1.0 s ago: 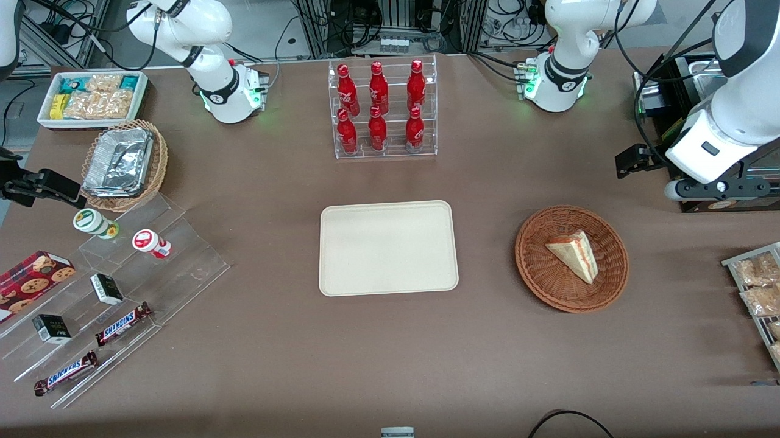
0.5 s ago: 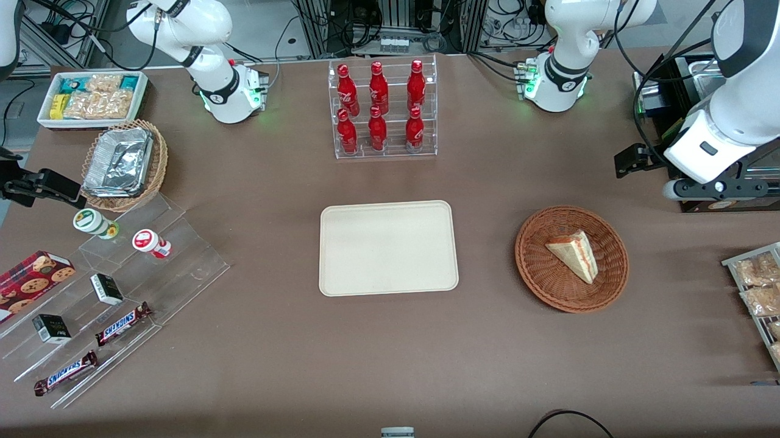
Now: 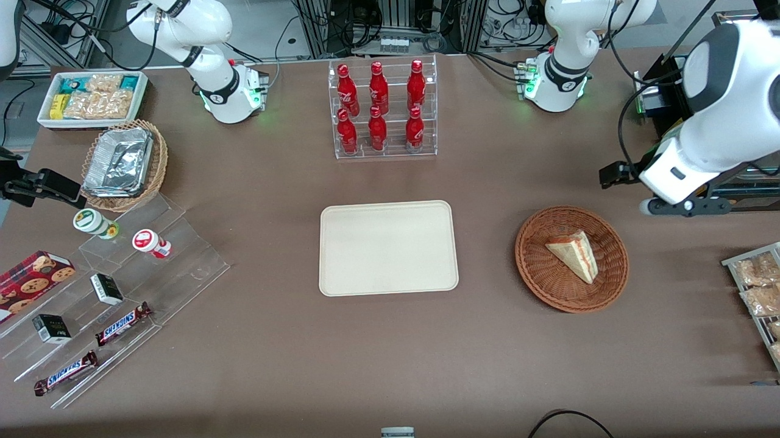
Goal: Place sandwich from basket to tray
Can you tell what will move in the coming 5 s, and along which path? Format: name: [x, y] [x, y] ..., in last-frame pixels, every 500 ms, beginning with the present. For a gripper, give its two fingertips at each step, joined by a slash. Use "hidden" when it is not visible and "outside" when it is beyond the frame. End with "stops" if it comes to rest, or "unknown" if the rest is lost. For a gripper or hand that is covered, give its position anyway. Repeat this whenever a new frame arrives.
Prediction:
wedge sandwich: [575, 255] [575, 255] [575, 255] [575, 255] [575, 255] [575, 255] [575, 256] [575, 256] [559, 251] [536, 243] [493, 238]
gripper: [605, 184]/[649, 184] [591, 202]/[631, 201] [587, 211]/[625, 209] [583, 225]/[617, 215] [576, 246]/[603, 228] [568, 251]/[593, 231] [565, 254]/[587, 233] [569, 250]/[578, 241] [576, 243]/[581, 238] [554, 230]/[559, 227] [489, 219]/[495, 217]

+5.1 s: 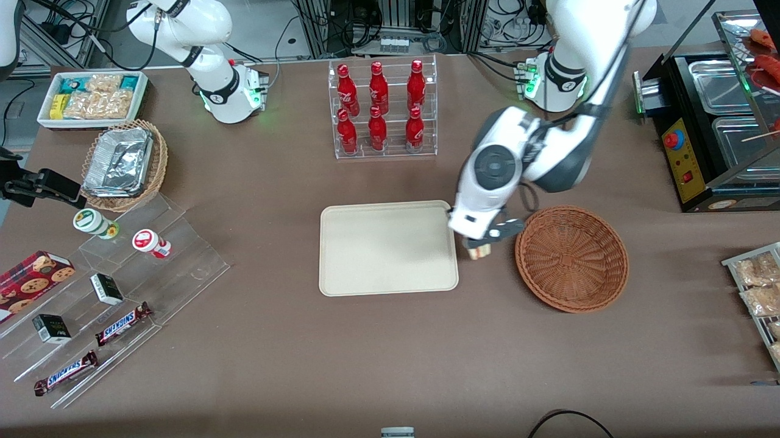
wedge sandwich: [477, 237] [424, 238] [396, 237] [393, 241] [391, 246] stops
gripper: [471, 216]/[476, 214] [420, 219]/[425, 218] [393, 216]/[398, 215] [388, 222]/[394, 222] [388, 229]/[394, 228] [381, 235]/[394, 232] [371, 238]/[402, 231] [373, 226]/[407, 220] [391, 241]/[427, 232] [458, 234]/[497, 228] [520, 214]/[561, 214]

